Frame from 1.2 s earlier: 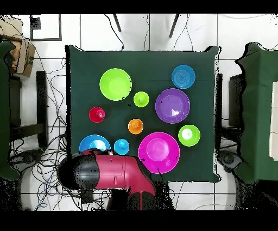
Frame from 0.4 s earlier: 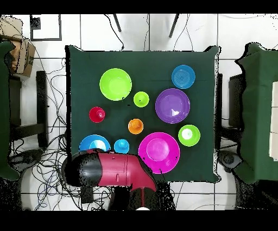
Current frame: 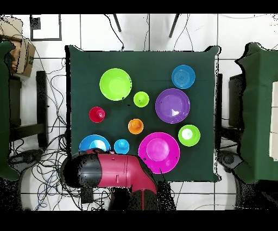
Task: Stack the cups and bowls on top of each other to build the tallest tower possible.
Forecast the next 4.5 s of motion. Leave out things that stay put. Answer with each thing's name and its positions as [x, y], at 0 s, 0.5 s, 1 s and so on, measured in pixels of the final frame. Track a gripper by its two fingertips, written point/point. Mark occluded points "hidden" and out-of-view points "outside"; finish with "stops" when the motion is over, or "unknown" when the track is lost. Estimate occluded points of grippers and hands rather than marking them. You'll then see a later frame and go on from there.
gripper: [101, 154]/[111, 153] [101, 154]/[111, 153] [103, 150]/[112, 149] [106, 141]/[115, 140] [109, 140]/[118, 140] [104, 142]/[112, 142] [103, 134]/[111, 136] [106, 124]/[115, 127] [107, 121]/[115, 124] [102, 119]/[109, 123]

